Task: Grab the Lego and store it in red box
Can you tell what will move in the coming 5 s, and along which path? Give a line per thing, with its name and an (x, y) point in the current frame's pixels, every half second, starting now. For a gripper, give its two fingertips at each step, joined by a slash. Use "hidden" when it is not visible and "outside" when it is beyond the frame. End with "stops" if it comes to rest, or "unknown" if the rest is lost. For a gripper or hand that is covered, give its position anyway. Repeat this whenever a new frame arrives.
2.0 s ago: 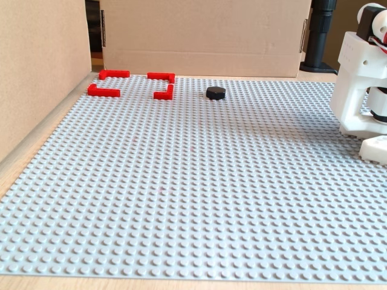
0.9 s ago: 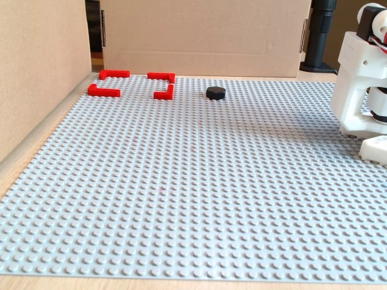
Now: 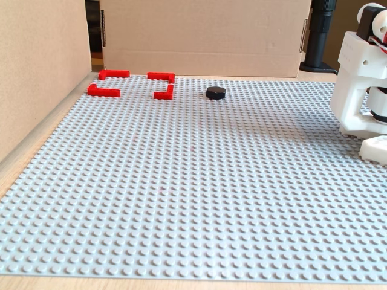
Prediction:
white robot gripper: outside outside outside outside outside outside (206, 61)/(218, 56) (207, 72)/(220, 66) (212, 80)/(227, 73) (215, 84)/(230, 77) (214, 92)/(230, 84)

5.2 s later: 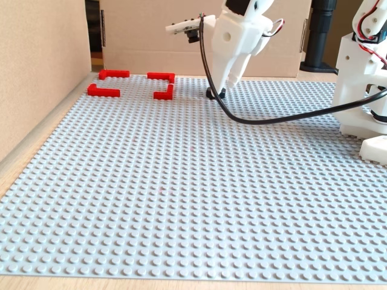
black hexagonal Lego piece: (216, 93) (216, 93) (212, 95) (212, 95) (210, 92) (201, 73) (176, 49) (147, 67) (139, 74) (139, 69) (142, 77)
white robot gripper: (214, 95)/(230, 86) (211, 97)/(227, 88) (207, 96)/(217, 91) (207, 96)/(217, 91) (205, 93)/(214, 88) (197, 74)/(206, 69) (171, 49)/(182, 46) (143, 68)/(153, 63) (135, 75)/(145, 70) (134, 69)/(145, 65) (135, 69)/(146, 65)

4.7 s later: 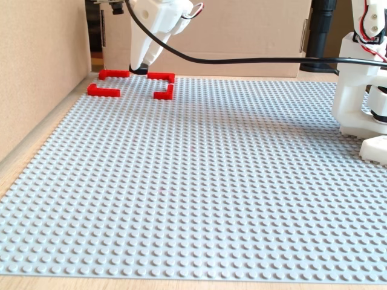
black hexagonal Lego piece: (139, 69) (144, 80) (146, 85) stops
white robot gripper: (134, 69)/(145, 65) (137, 70)/(148, 65) (142, 73)/(154, 69) outside outside outside outside outside outside outside outside

